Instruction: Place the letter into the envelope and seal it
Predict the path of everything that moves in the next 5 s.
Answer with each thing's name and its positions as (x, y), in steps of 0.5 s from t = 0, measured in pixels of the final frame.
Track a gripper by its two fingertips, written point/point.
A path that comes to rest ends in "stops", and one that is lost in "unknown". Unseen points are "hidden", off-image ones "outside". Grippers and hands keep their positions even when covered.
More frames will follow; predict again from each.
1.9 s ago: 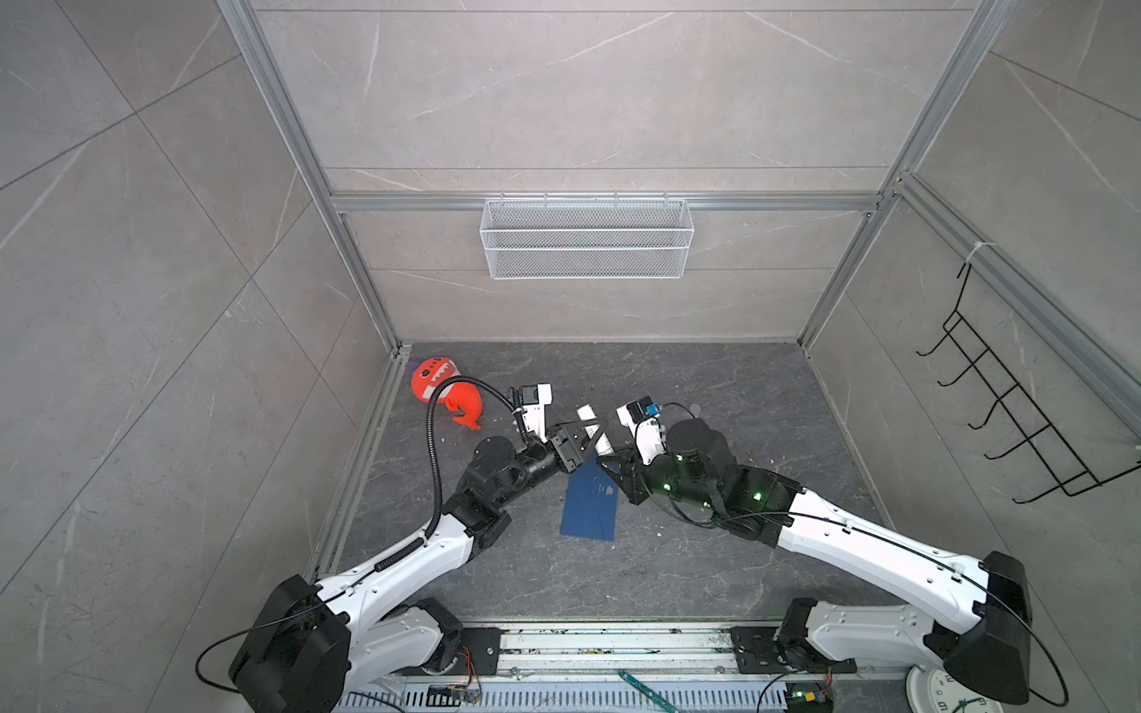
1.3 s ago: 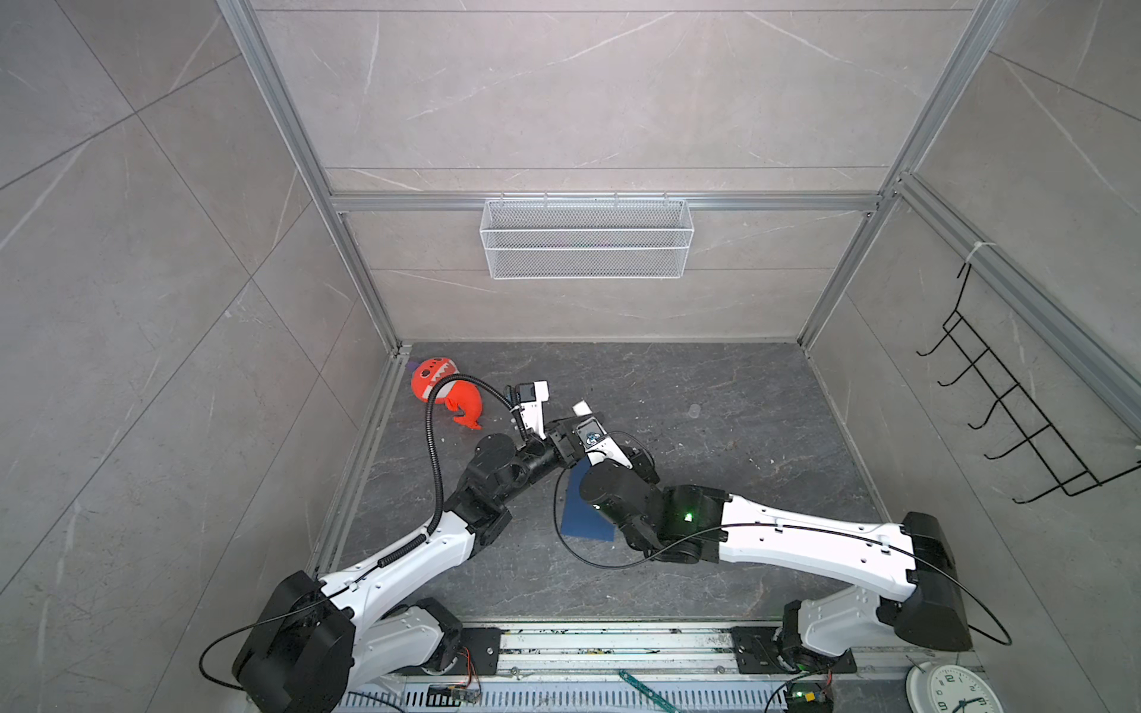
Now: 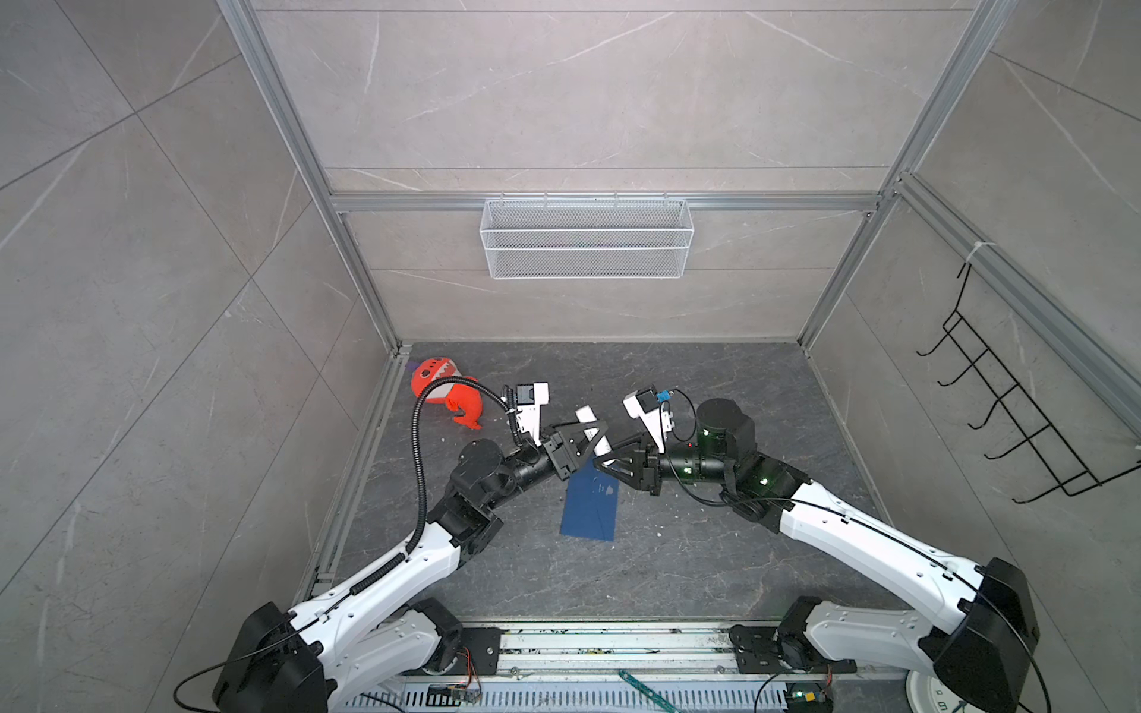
robot's right gripper: (594, 462)/(598, 456) (594, 458)/(601, 452) (598, 442)/(608, 435) (601, 451)/(633, 429) (605, 460)/(619, 442) (599, 460)/(603, 453) (600, 455)/(603, 450) (596, 453)/(605, 447) (598, 441)/(608, 434) (602, 456)/(633, 431) (602, 460)/(609, 451)

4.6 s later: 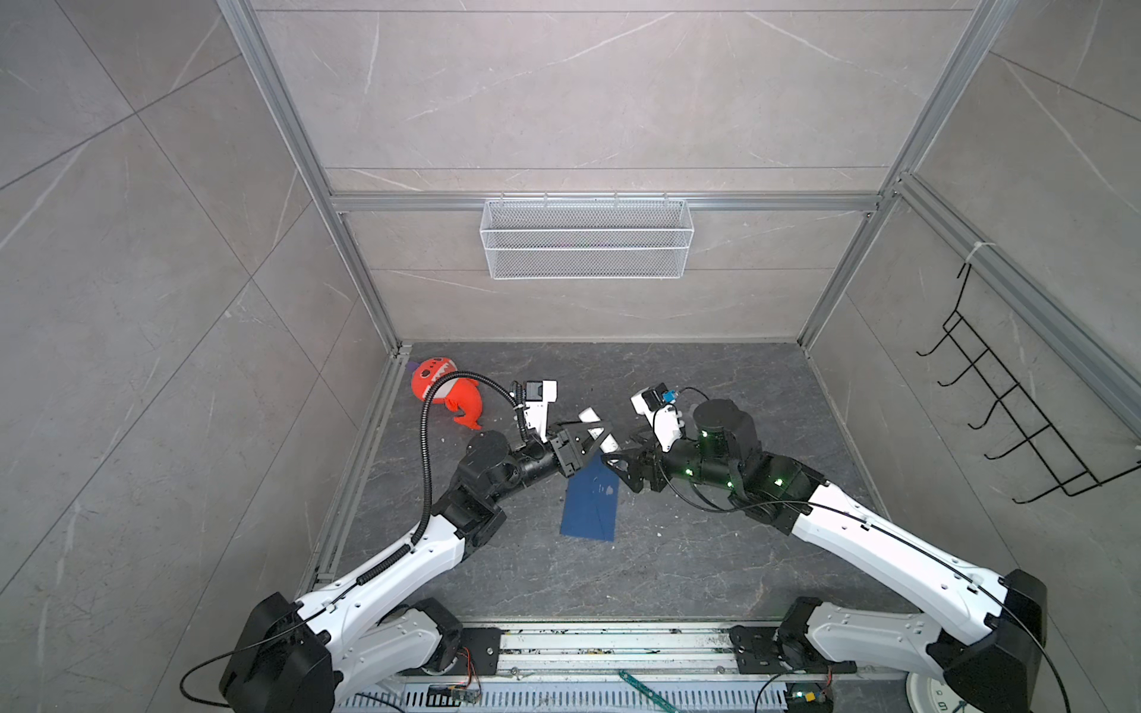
robot's right gripper: (602, 458)/(628, 435) (602, 460)/(607, 454) (597, 453)/(606, 446) (600, 442)/(612, 434) (602, 457)/(621, 440) (601, 457)/(608, 449) (596, 437)/(607, 430) (598, 451)/(616, 436) (596, 456)/(603, 449) (599, 434)/(610, 427) (606, 455)/(632, 433)

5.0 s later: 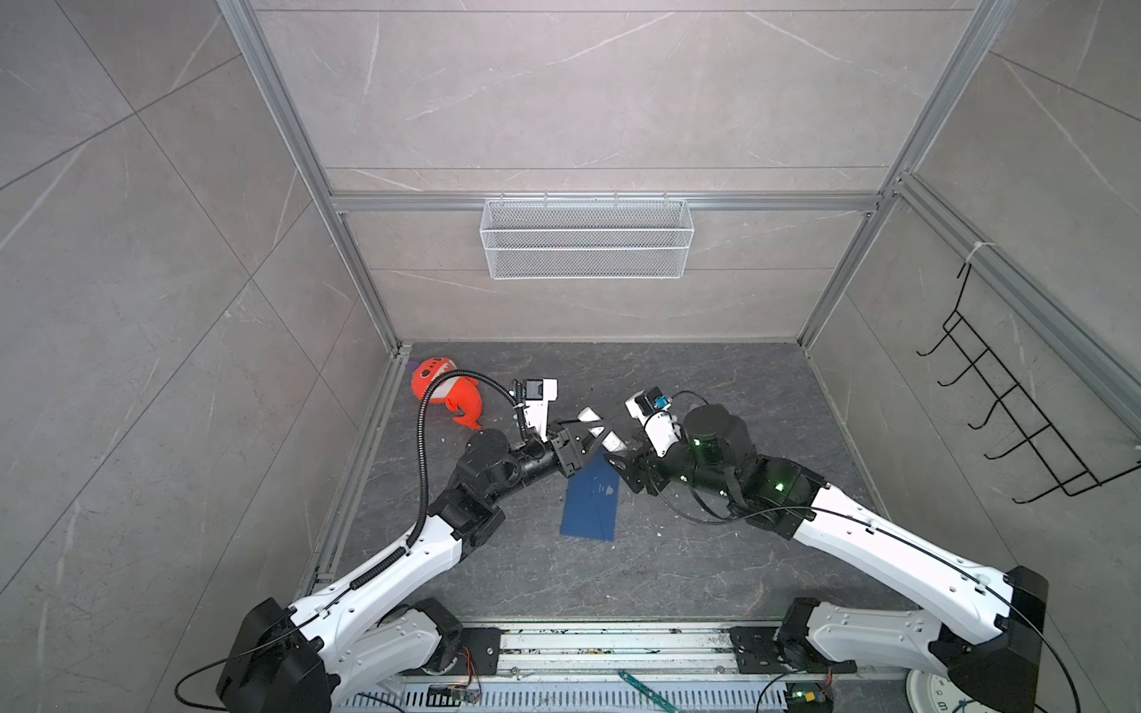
robot's right gripper: (606, 455)/(632, 433) (603, 462)/(610, 454) (606, 456)/(613, 449) (605, 433)/(615, 426) (609, 450)/(634, 428) (608, 455)/(616, 447) (605, 449)/(614, 440) (605, 442)/(616, 433) (623, 459)/(651, 429) (608, 475)/(621, 457) (609, 470)/(614, 463)

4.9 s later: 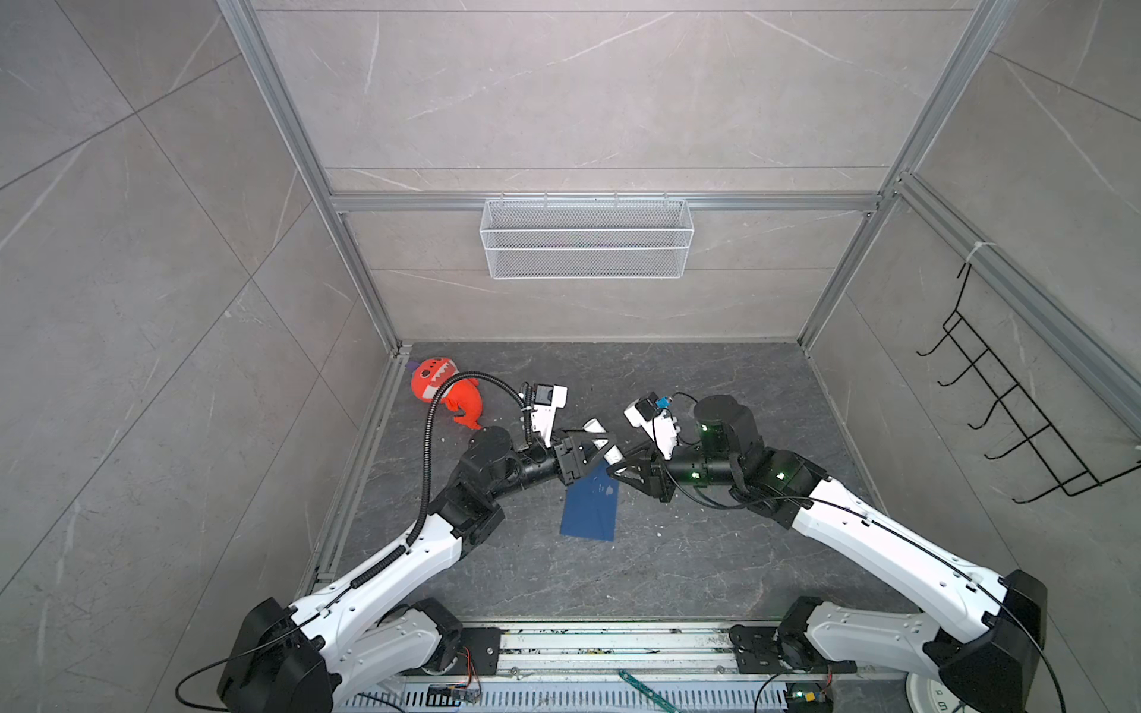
robot's right gripper: (609, 470)/(613, 463) (611, 458)/(619, 451) (614, 439)/(625, 431) (626, 453)/(653, 430) (611, 471)/(630, 445) (613, 469)/(620, 455) (610, 466)/(617, 457) (604, 454)/(611, 447) (602, 456)/(609, 449) (610, 460)/(619, 450) (613, 455)/(620, 448)

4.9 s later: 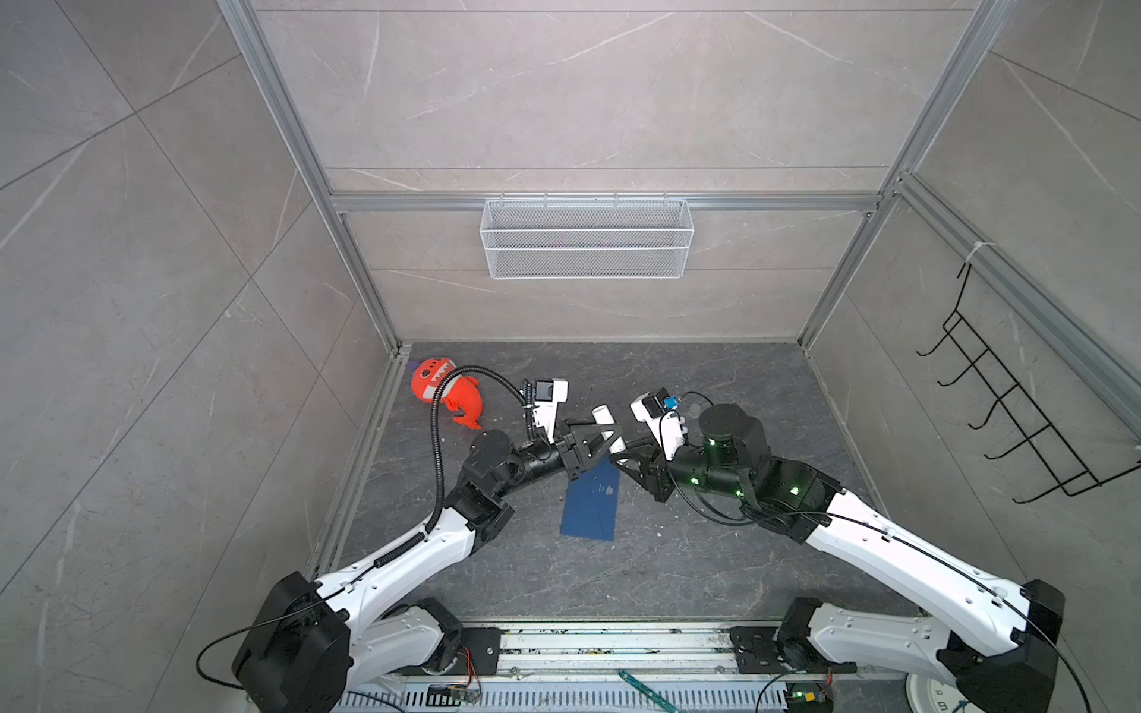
white glue stick: (610, 430) (601, 423) (608, 436) (604, 450) (601, 465) (599, 473) stops
robot's left gripper: (614, 424)/(618, 427) (608, 416)/(612, 419) (612, 426)/(616, 430) (617, 442)/(620, 449) (607, 463)/(611, 474) stops
robot's right gripper: (613, 456)/(620, 449) (610, 442)/(621, 435) (621, 453)/(660, 423) (635, 487)/(659, 449) (638, 490)/(661, 452) (632, 486)/(657, 453) (600, 479)/(622, 452) (595, 475)/(606, 462) (596, 473)/(603, 465) (598, 464)/(605, 457) (597, 463)/(613, 449)

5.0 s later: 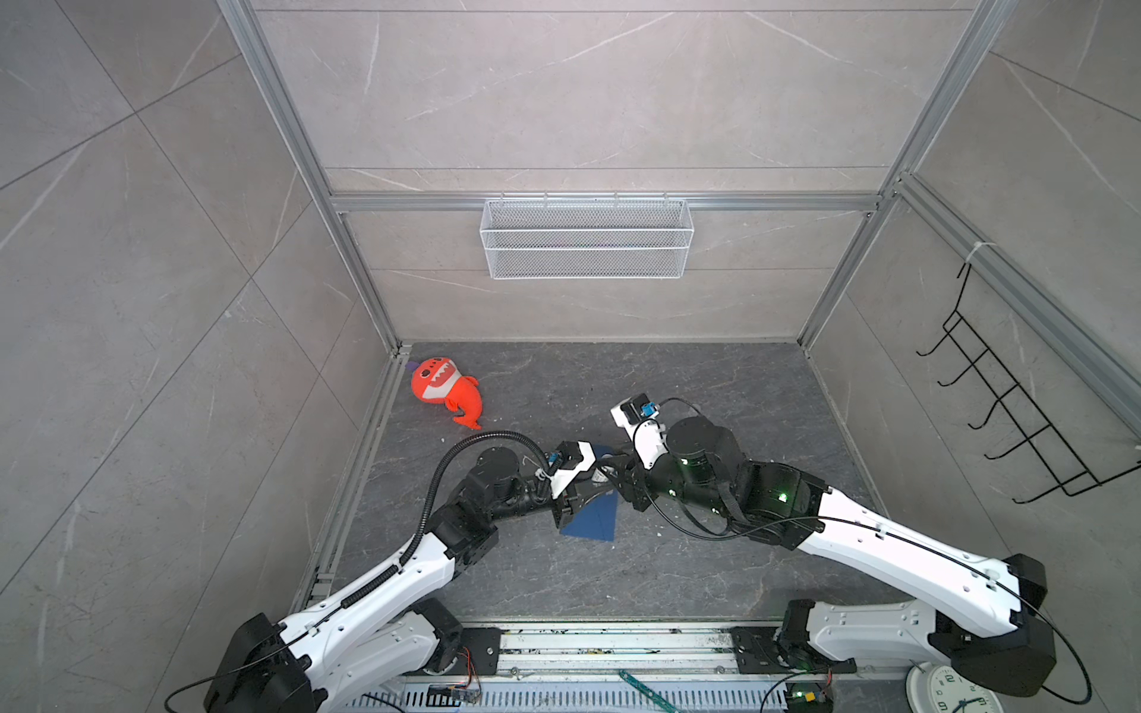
robot's right gripper: (597, 462)/(613, 449) (669, 394)/(717, 391) (704, 401)/(742, 410) (710, 398)/(743, 405) (703, 402)/(730, 408) (688, 398)/(712, 401) (688, 406)/(708, 406) (689, 406)/(704, 407) (691, 409)/(701, 409) (690, 408)/(700, 408) (678, 377)/(688, 375)

